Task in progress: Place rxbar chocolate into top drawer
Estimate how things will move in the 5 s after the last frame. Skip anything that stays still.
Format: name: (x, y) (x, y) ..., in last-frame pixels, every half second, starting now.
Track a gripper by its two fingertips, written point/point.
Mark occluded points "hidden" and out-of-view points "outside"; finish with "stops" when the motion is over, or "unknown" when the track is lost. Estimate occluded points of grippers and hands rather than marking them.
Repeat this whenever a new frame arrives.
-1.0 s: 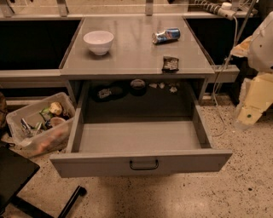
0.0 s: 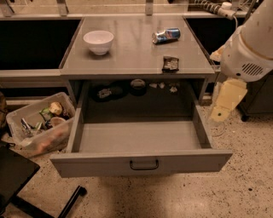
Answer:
robot gripper: (213, 124)/(210, 57) (189, 115)/(190, 54) (180, 106)/(181, 49) (178, 103)/(178, 47) (172, 96)/(171, 43) (169, 87)/(166, 37) (171, 83)/(169, 37) (171, 80)/(171, 34) (172, 77)/(174, 32) (171, 74)/(171, 41) (171, 73)/(170, 50)

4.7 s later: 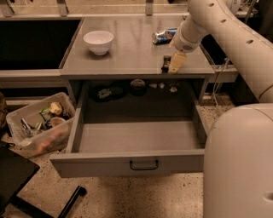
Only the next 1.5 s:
black rxbar chocolate bar: (170, 63) (169, 63) (169, 58) (168, 50)
robot gripper: (171, 73)/(170, 45) (171, 73)/(170, 52) (171, 69)/(170, 56) (172, 64)/(171, 57)

